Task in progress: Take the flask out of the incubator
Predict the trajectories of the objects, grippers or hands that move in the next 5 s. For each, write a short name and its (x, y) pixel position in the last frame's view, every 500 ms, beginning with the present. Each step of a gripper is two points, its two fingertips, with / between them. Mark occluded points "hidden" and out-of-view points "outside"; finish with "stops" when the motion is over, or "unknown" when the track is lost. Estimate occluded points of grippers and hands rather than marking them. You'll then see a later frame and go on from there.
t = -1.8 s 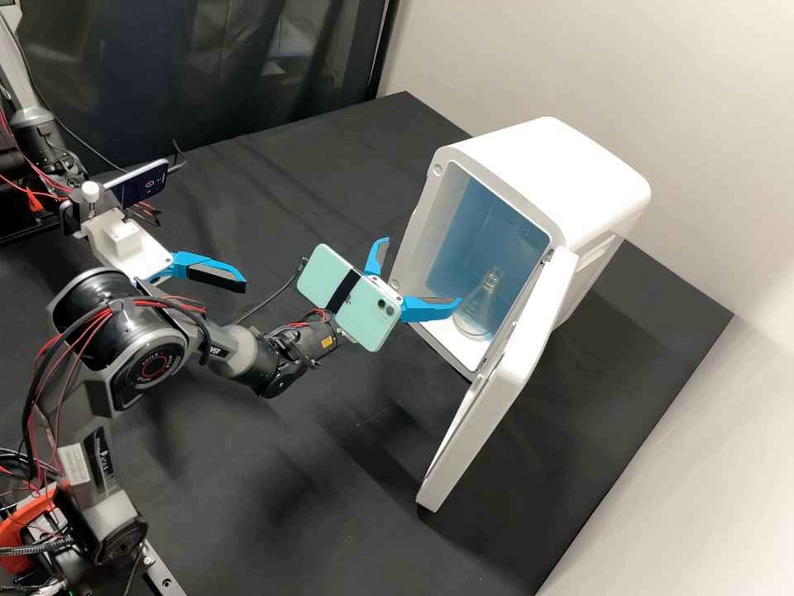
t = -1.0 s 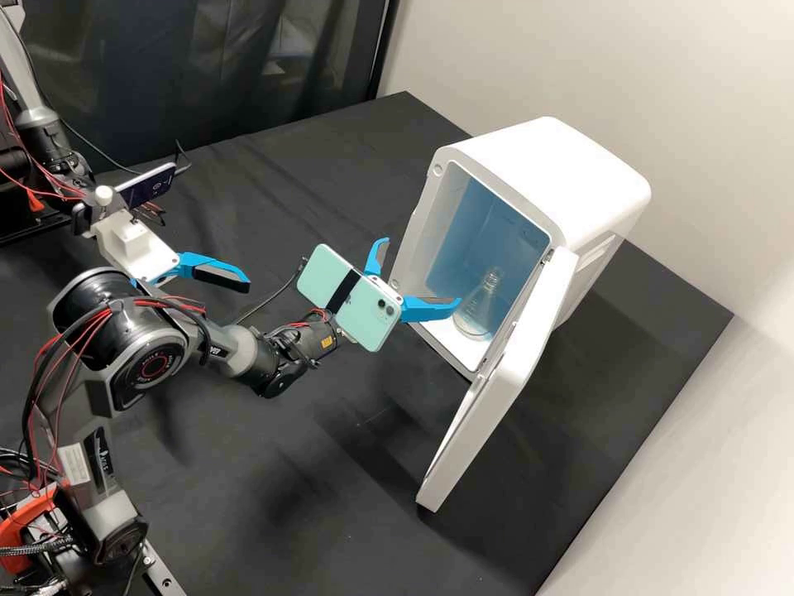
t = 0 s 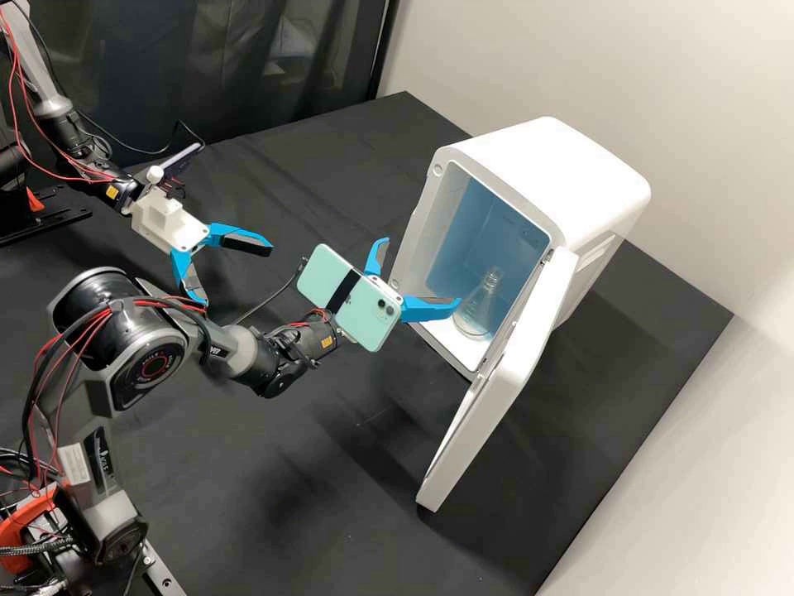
robot's left gripper: (195, 296)/(259, 243) (204, 283)/(264, 231) (209, 278)/(266, 227) stops
robot's right gripper: (453, 305)/(397, 253) (451, 307)/(395, 255) (446, 328)/(392, 277) (459, 337)/(409, 286) (453, 318)/(403, 271) (443, 297)/(391, 254) (445, 301)/(395, 259) (464, 336)/(418, 291) (475, 327)/(430, 281) (467, 328)/(423, 284) (476, 338)/(433, 293)

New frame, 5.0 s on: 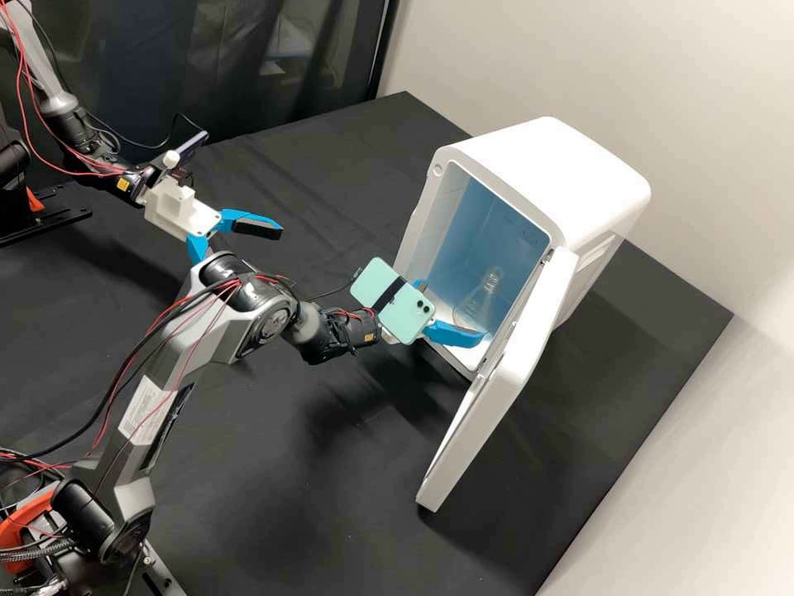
robot's right gripper: (476, 337)/(433, 292) (476, 341)/(433, 296) (473, 335)/(432, 287) (478, 344)/(439, 295) (485, 349)/(448, 299) (492, 345)/(455, 294) (493, 345)/(458, 297) (489, 340)/(465, 306) (491, 345)/(467, 311) stops

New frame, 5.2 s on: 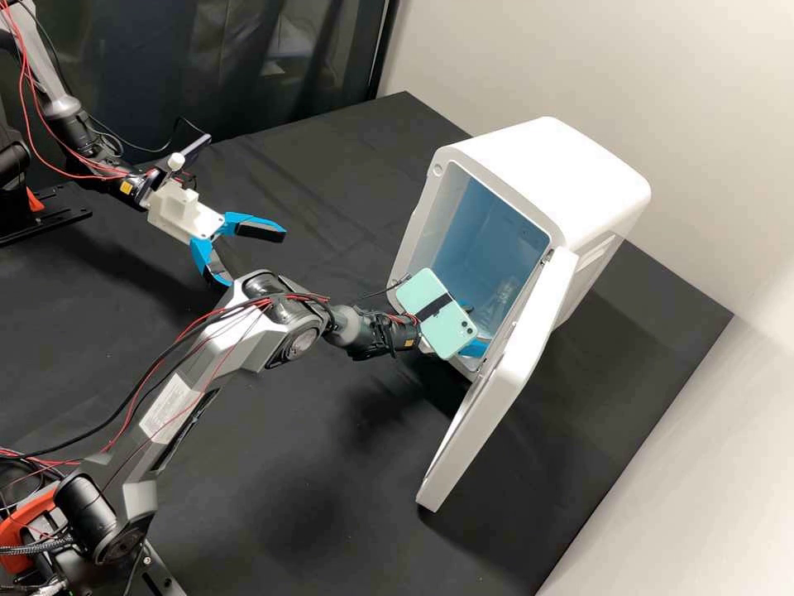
robot's right gripper: (493, 349)/(470, 314) (496, 358)/(461, 305) (493, 351)/(455, 301) (495, 347)/(457, 296) (499, 347)/(461, 297) (497, 340)/(472, 307) (499, 341)/(473, 308) (500, 343)/(475, 310) (501, 345)/(476, 311) (497, 348)/(472, 314) (491, 354)/(467, 319)

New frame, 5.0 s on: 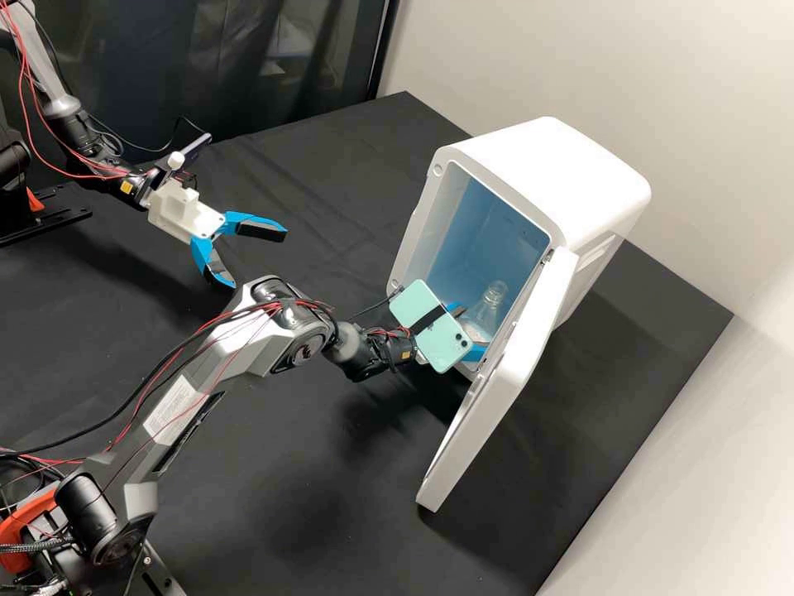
robot's right gripper: (491, 354)/(467, 319) (496, 364)/(460, 310) (496, 362)/(459, 309) (500, 354)/(462, 302) (502, 353)/(462, 303) (505, 352)/(466, 302) (500, 342)/(475, 309) (500, 342)/(475, 309) (500, 342)/(475, 309) (499, 345)/(474, 312) (494, 350)/(467, 316)

